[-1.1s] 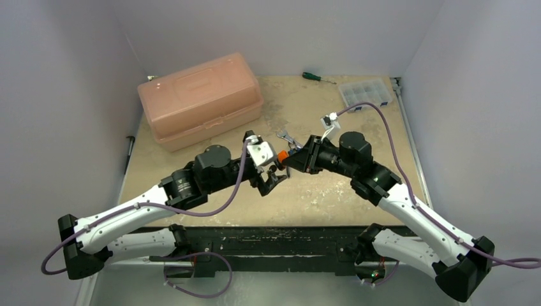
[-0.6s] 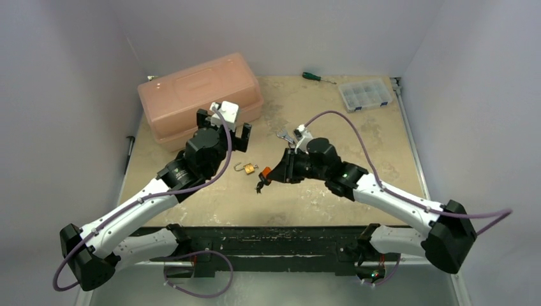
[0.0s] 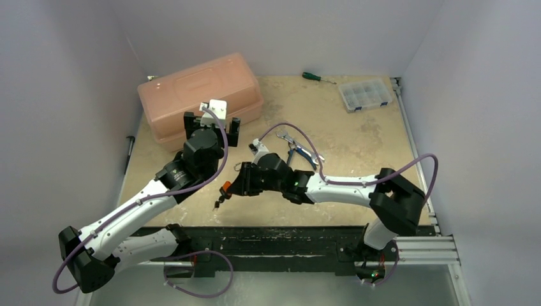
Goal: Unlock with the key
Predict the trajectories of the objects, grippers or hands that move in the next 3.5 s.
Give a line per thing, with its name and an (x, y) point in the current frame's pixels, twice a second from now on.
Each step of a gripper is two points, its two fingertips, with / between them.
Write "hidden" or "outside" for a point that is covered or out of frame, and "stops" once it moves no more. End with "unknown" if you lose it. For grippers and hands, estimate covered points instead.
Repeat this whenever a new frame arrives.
orange padlock with black shackle: (230, 186) (245, 187) (250, 183) (252, 185) stops
bunch of black-headed keys: (220, 200) (241, 206) (244, 201) stops
robot's right gripper: (229, 188)/(232, 188) (245, 190)/(248, 190) (250, 186)/(253, 186) (248, 184)/(259, 185) (253, 182)/(267, 184) (272, 182)/(289, 182) (294, 155)/(318, 155) (338, 140)/(362, 144)

